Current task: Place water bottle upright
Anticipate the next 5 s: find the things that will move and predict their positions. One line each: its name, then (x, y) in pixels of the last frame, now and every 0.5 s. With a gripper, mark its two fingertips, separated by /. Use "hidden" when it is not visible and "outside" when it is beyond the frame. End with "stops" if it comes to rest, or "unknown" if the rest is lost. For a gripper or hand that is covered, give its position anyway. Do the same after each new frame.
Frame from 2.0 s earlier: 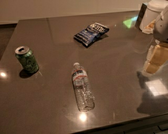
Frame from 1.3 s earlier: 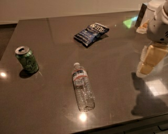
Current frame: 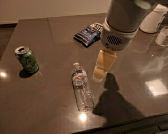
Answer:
clear plastic water bottle: (83, 85) (83, 85) (83, 85) (83, 85) (83, 85) (83, 85) (83, 85) (83, 85) (83, 85) (81, 85) (76, 85)
robot gripper with tan fingers: (96, 80)/(108, 37) (87, 80)/(105, 40) (81, 81)/(103, 43) (76, 83)/(102, 46) (68, 81)/(101, 51) (62, 78)/(101, 57) (61, 75)/(104, 63) (57, 75)/(101, 72) (57, 76)/(96, 77) (60, 78)/(91, 79) (65, 78)/(83, 78)

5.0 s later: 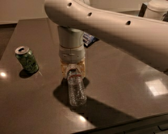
clear plastic water bottle: (76, 85) (74, 76) (73, 68) (73, 60) (73, 55) (73, 53) (72, 51) (71, 52) (71, 53) (68, 50) (67, 49)
robot gripper with tan fingers: (65, 78)/(83, 78) (62, 71)/(80, 69) (60, 63)/(77, 59) (58, 56)/(75, 51) (55, 51)/(71, 45) (55, 48)/(70, 42) (54, 47)/(69, 40) (55, 48)/(70, 41) (56, 48)/(71, 41) (54, 46)/(69, 38) (54, 43)/(69, 37)

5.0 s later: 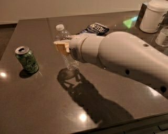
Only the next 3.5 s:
clear plastic water bottle: (67, 49) (68, 48) (68, 48) (69, 49) (70, 51) (72, 53) (72, 54) (76, 52)
robot gripper with tan fingers: (54, 43)/(69, 37) (55, 42)/(71, 37) (56, 41)/(72, 37) (57, 42)/(73, 38) (59, 45)/(75, 40) (61, 47)/(77, 42) (61, 48)/(78, 43) (51, 55)/(86, 40)

